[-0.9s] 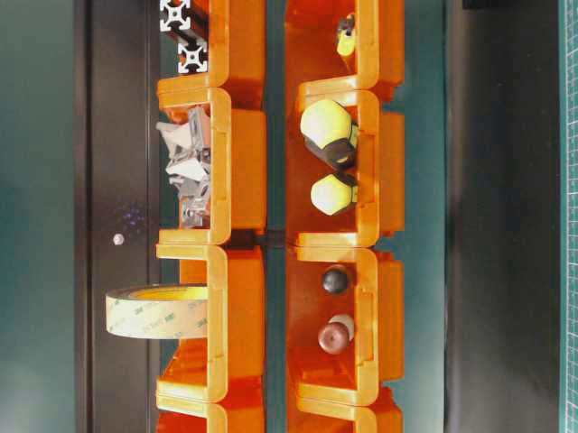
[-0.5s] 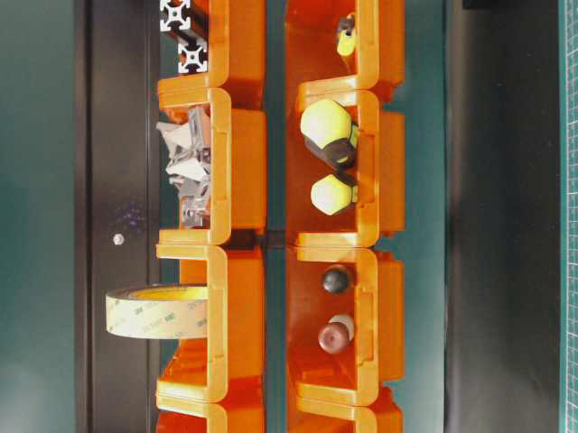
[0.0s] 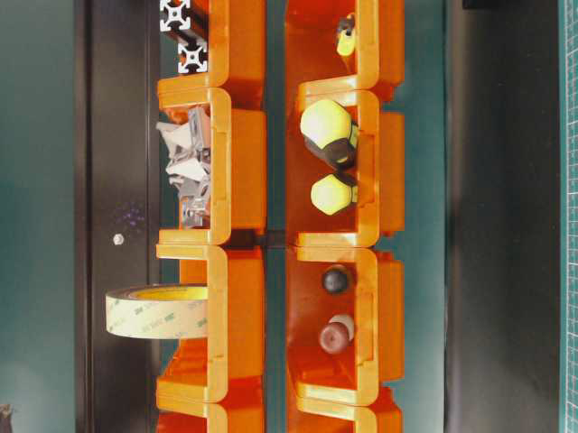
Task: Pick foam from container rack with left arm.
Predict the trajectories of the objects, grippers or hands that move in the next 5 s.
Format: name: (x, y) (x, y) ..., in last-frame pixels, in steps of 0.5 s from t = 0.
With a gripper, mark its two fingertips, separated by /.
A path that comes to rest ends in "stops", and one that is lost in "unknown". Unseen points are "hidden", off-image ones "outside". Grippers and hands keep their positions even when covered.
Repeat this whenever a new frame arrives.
roll of foam tape: (172, 311) (172, 311) (172, 311) (172, 311) (172, 311) (172, 311) (158, 313) (31, 318) (73, 286) (165, 260) (259, 257)
black gripper: (0, 407)/(8, 408) (0, 396)/(27, 401) (12, 353)/(85, 382) (65, 308)/(142, 351) (91, 280)/(165, 328) (94, 272)/(159, 315) (97, 275)/(129, 302) outside outside (54, 263)/(68, 276) (172, 246)/(187, 258)

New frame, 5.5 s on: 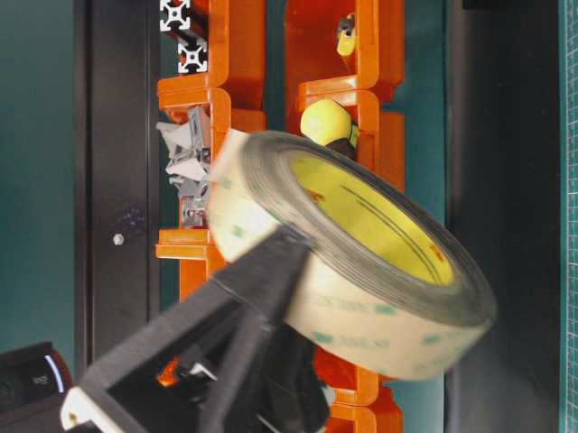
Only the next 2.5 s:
black gripper: (289, 228)/(305, 239) (265, 268)/(313, 265) (242, 307)/(321, 291) outside outside outside

